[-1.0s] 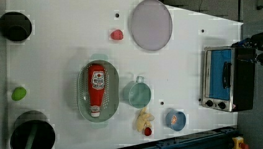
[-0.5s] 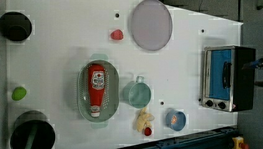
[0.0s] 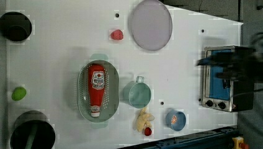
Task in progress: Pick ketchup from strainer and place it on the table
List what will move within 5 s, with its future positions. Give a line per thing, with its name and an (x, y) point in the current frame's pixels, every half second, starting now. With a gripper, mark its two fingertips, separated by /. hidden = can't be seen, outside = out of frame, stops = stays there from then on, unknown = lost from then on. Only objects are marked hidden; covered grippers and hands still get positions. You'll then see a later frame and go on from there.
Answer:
red ketchup bottle: (96, 88) (96, 88) (96, 88) (96, 88) (97, 87) (98, 86) (109, 85) (132, 75) (166, 63) (204, 51) (196, 61)
black robot gripper: (196, 64)/(215, 76) (127, 94)/(133, 98) (99, 100)/(103, 107) (94, 96)/(98, 101) (90, 91)/(99, 93) (92, 88)/(101, 91) (100, 87)/(111, 90) (119, 77)/(132, 82) (154, 65)/(168, 69) (194, 51)/(207, 55) (187, 61)/(199, 65)

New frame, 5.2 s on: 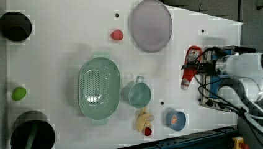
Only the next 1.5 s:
red ketchup bottle: (191, 66) (176, 73) (168, 74) (168, 74)
black robot gripper: (182, 67)/(193, 70) (171, 73)/(183, 77) (175, 69)/(188, 76) (184, 65)/(197, 73)

